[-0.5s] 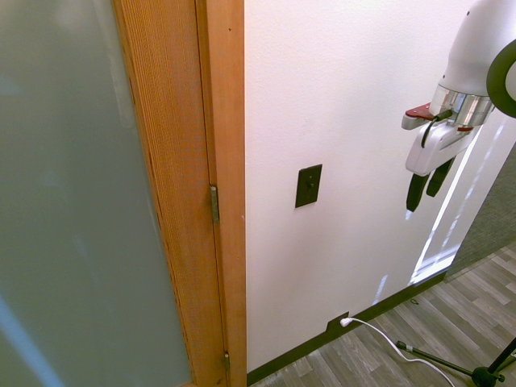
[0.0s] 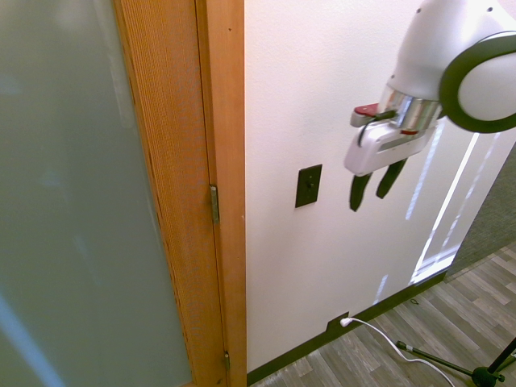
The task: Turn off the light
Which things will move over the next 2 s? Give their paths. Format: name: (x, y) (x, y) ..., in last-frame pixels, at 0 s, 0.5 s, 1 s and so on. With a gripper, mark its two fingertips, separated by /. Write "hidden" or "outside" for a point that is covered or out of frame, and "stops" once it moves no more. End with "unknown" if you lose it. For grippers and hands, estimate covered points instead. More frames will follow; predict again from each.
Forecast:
robot gripper: (354, 210)/(380, 198) (330, 202)/(357, 193) (306, 194)/(335, 189) (308, 190)/(325, 187) (310, 192)/(314, 191)

